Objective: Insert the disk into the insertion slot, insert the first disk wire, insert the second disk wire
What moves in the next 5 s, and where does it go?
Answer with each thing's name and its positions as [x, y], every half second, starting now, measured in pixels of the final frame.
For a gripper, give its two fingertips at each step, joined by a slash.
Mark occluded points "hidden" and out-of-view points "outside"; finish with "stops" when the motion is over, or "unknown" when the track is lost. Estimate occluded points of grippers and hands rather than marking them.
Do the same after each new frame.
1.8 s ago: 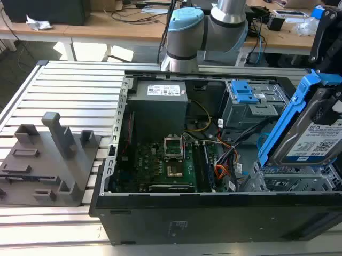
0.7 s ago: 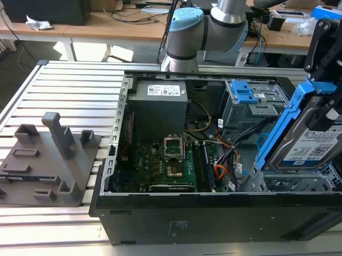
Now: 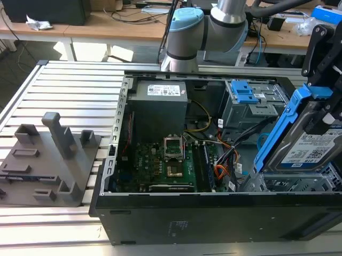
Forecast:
hard disk in blue caddy: [310, 134] [311, 136] [313, 135] [316, 134] [315, 136] [314, 137] [313, 139] [311, 141] [308, 143] [306, 146] [304, 148]
gripper: [303, 113]/[314, 128] [302, 116]/[312, 130] [305, 115]/[315, 129] [309, 114]/[319, 128] [309, 116]/[319, 130] [306, 117]/[316, 130] [305, 118]/[314, 131] [303, 120]/[312, 133] [301, 123]/[309, 136] [299, 126]/[307, 139] [297, 129]/[305, 142]

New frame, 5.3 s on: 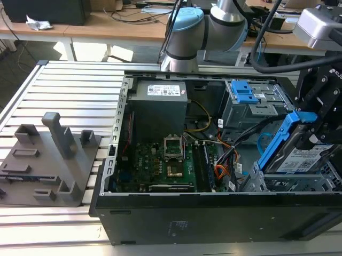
hard disk in blue caddy: [303, 149] [301, 150] [294, 161] [282, 178] stops
gripper: [296, 130]/[304, 143] [295, 132]/[303, 145] [294, 133]/[302, 146] [293, 131]/[303, 148] [296, 137]/[299, 142] [298, 140]/[298, 140] [299, 140]/[299, 140] [301, 141]/[301, 141] [298, 144]/[299, 144] [297, 146]/[297, 147] [295, 149]/[295, 149]

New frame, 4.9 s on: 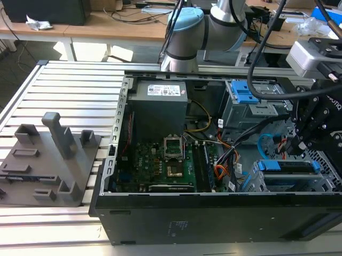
gripper: [295, 148]/[295, 149] [293, 151]/[293, 151] [292, 153]/[292, 153] [296, 153]/[296, 153] [296, 153]/[296, 153] [296, 153]/[296, 153] [297, 153]/[297, 153] [302, 152]/[302, 153] [306, 150]/[306, 150] [300, 138]/[301, 139] [300, 137]/[300, 138]

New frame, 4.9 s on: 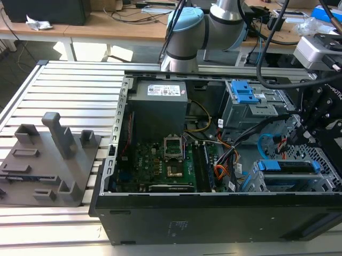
gripper: [300, 137]/[300, 138] [299, 136]/[301, 139] [297, 133]/[303, 142] [296, 128]/[301, 137] [296, 129]/[301, 137] [296, 131]/[300, 139] [294, 134]/[298, 142] [294, 135]/[298, 143] [295, 136]/[298, 142] [295, 137]/[297, 140] [297, 139]/[298, 142]

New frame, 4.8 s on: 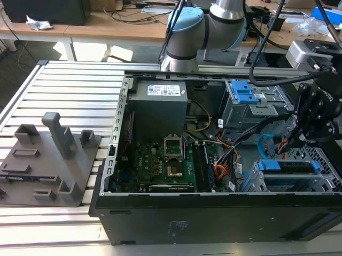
black power connector with colored wires: [289, 145] [290, 149] [291, 152] [292, 154] [293, 155] [294, 157] stops
gripper: [296, 138]/[297, 141] [299, 142]/[300, 146] [300, 146]/[301, 150] [300, 149]/[301, 152] [300, 151]/[302, 154] [302, 154]/[304, 157] stops

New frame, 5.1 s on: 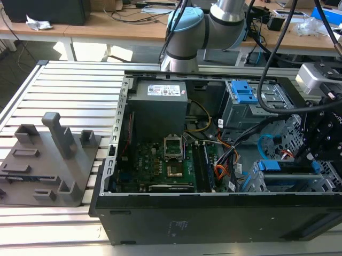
gripper: [303, 155]/[305, 159] [304, 153]/[306, 157] [303, 151]/[305, 155] [303, 152]/[305, 156] [303, 154]/[305, 157] [302, 155]/[304, 158] [302, 155]/[304, 159] [302, 157]/[304, 161] [302, 157]/[304, 161] [302, 155]/[306, 162] [308, 147]/[312, 154]

